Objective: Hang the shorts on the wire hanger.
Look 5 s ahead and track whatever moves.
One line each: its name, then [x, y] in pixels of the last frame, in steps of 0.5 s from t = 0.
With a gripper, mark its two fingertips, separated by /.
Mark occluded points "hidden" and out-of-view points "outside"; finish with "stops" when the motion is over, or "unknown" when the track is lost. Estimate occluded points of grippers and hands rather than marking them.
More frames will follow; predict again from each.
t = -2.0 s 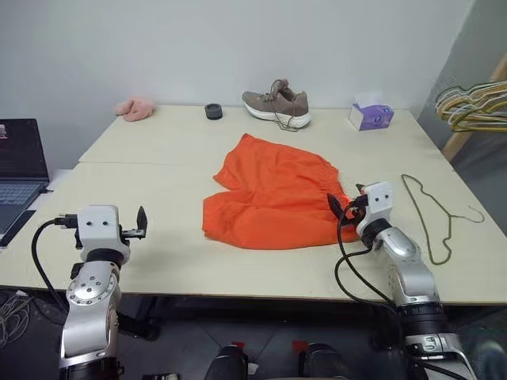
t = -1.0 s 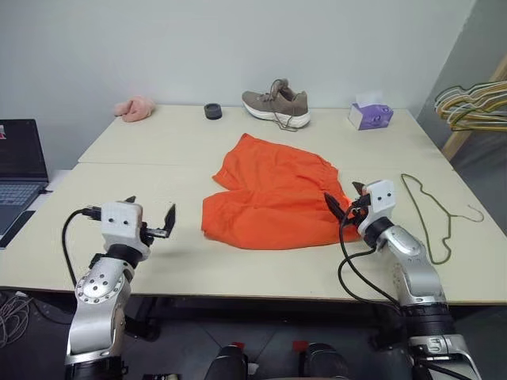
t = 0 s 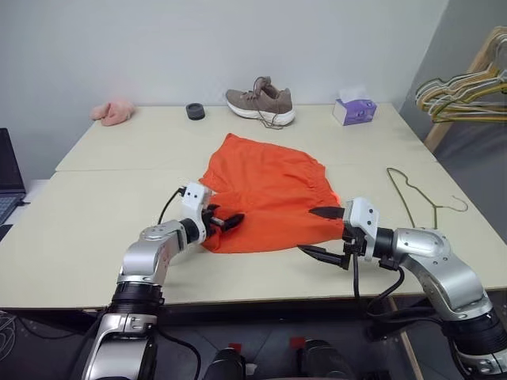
orange shorts: [265, 199] [263, 199] [258, 200] [258, 216] [257, 232] [253, 236] [248, 242] [241, 248] [237, 249] stops
green wire hanger: [422, 208] [419, 206] [416, 205] [419, 206] [421, 207] [416, 205] [410, 201] [401, 197] [390, 201] [370, 194] [317, 163]
left gripper: [220, 206]/[245, 215] [231, 215]/[234, 216] [221, 220]/[222, 221] [213, 258]/[215, 260] [205, 295]/[208, 298] [211, 255]/[228, 279] [234, 227]/[249, 256] [253, 203]/[265, 235] [249, 200]/[263, 232] [236, 190]/[252, 220] [202, 172]/[224, 190]
right gripper: [296, 246]/[308, 211] [301, 245]/[310, 209] [312, 250]/[313, 220] [321, 263]/[321, 246] [330, 275]/[330, 272] [353, 259]/[361, 246] [380, 229]/[403, 220] [402, 204]/[434, 199] [399, 210]/[422, 206] [390, 202]/[395, 200] [341, 159]/[343, 157]

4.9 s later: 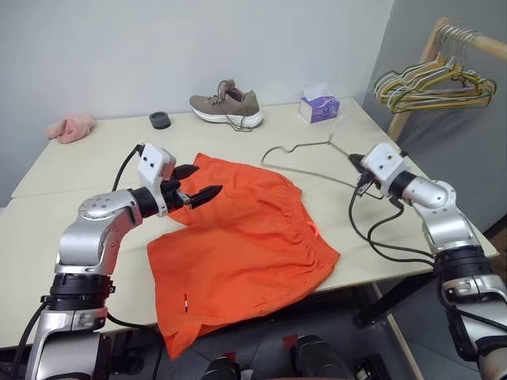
green wire hanger: [325, 161] [288, 174] [257, 185] [251, 191] [258, 210] [272, 221] [289, 218] [305, 216] [342, 210] [356, 217] [357, 223]
left gripper: [200, 167]/[223, 186] [212, 193]/[227, 207] [225, 216]/[229, 222] [221, 226]/[223, 230] [222, 241]/[224, 244] [220, 243]/[223, 248] [211, 230]/[217, 240] [202, 217]/[212, 232] [190, 219]/[207, 237] [196, 225]/[213, 249] [205, 229]/[220, 257]
right gripper: [348, 158]/[350, 155] [313, 165]/[315, 162] [284, 172]/[285, 169] [306, 196]/[311, 168] [312, 229]/[311, 192] [314, 250]/[311, 220] [326, 249]/[324, 230] [338, 247]/[338, 239] [363, 250]/[364, 246] [371, 263]/[372, 260] [371, 269]/[371, 266]

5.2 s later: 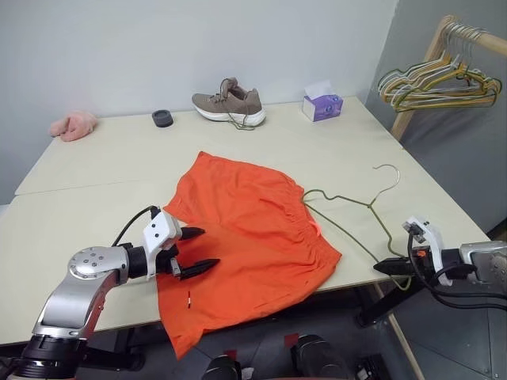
orange shorts: [240, 248] [240, 248] [240, 248] [240, 248] [239, 248] [237, 247] [234, 247] [228, 246] [217, 246] stops
green wire hanger: [361, 223] [365, 224] [366, 225] [362, 229] [361, 227] [355, 216] [347, 222] [329, 221] [316, 216] [319, 209] [332, 200]
right gripper: [373, 268]/[374, 266] [375, 268]/[376, 266] [374, 269]/[375, 267] [370, 276]/[372, 273] [373, 275]/[374, 273] [372, 264]/[373, 261] [364, 272]/[366, 269] [342, 265]/[343, 263] [330, 260]/[331, 258] [343, 253]/[345, 251] [356, 241]/[356, 239]

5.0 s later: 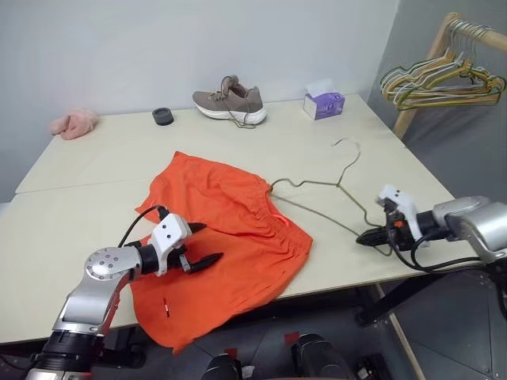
orange shorts: [214, 245] [214, 245] [214, 245] [214, 245] [214, 245] [214, 245] [214, 245] [212, 244] [208, 244] [200, 243] [192, 241]
green wire hanger: [332, 200] [327, 208] [335, 214] [340, 216] [342, 223] [338, 228] [323, 221] [307, 215] [288, 206] [269, 199] [242, 183]
left gripper: [208, 225]/[223, 253] [200, 226]/[217, 253] [200, 226]/[217, 253] [200, 226]/[217, 253] [200, 227]/[218, 254] [202, 228]/[220, 255] [204, 226]/[222, 253] [206, 218]/[225, 245] [209, 209]/[228, 235] [211, 207]/[230, 233] [208, 203]/[229, 227]
right gripper: [356, 241]/[356, 239] [351, 252]/[353, 249] [357, 260]/[358, 258] [361, 265]/[362, 262] [364, 274]/[365, 271] [361, 277]/[363, 275] [345, 268]/[347, 266] [322, 258]/[324, 256] [297, 245]/[299, 243] [280, 237]/[282, 234] [269, 222]/[270, 219]

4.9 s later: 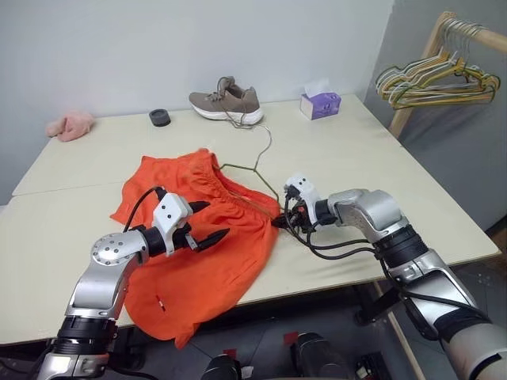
orange shorts: [193, 241] [189, 243] [185, 244] [185, 247] [183, 250] [183, 252] [180, 253] [178, 258] [172, 258] [174, 258] [200, 253]
green wire hanger: [246, 184] [239, 187] [235, 191] [239, 194] [233, 201] [227, 203] [223, 206] [211, 188] [203, 179] [201, 177] [202, 183]
left gripper: [211, 203]/[231, 229] [197, 195]/[218, 220] [183, 186]/[205, 210] [157, 169]/[176, 200] [181, 186]/[189, 219] [183, 196]/[191, 224] [194, 215]/[196, 218] [181, 208]/[183, 210] [175, 202]/[177, 203] [175, 203]/[177, 205] [176, 217]/[177, 219]
right gripper: [270, 223]/[272, 221] [267, 224]/[269, 221] [265, 226]/[267, 224] [273, 222]/[275, 220] [273, 222]/[274, 219] [271, 222]/[271, 219] [269, 222]/[272, 213] [290, 218]/[299, 193] [249, 222]/[267, 201] [251, 222]/[259, 212] [279, 203]/[281, 199]

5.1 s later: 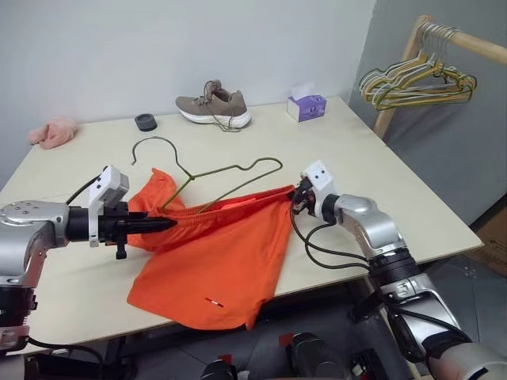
orange shorts: [208, 252] [214, 255] [216, 255] [215, 256] [221, 255] [225, 253] [226, 251] [227, 250] [228, 251] stops
green wire hanger: [202, 185] [202, 197] [201, 201] [200, 206] [200, 212] [208, 213] [215, 213] [221, 213] [226, 216] [230, 219] [234, 221]
left gripper: [176, 221]/[177, 223] [169, 229]/[170, 231] [168, 233]/[170, 234] [166, 233]/[168, 235] [166, 237]/[167, 239] [173, 228]/[175, 230] [181, 228]/[182, 230] [188, 227]/[190, 229] [193, 228]/[194, 231] [198, 230]/[199, 232] [201, 231]/[203, 234]
right gripper: [288, 196]/[289, 193] [295, 203]/[298, 199] [297, 203]/[299, 199] [295, 206]/[297, 203] [297, 210]/[299, 207] [304, 209]/[306, 206] [295, 213]/[297, 210] [285, 220]/[286, 216] [282, 227]/[283, 224] [281, 231]/[283, 228] [280, 235]/[282, 232]

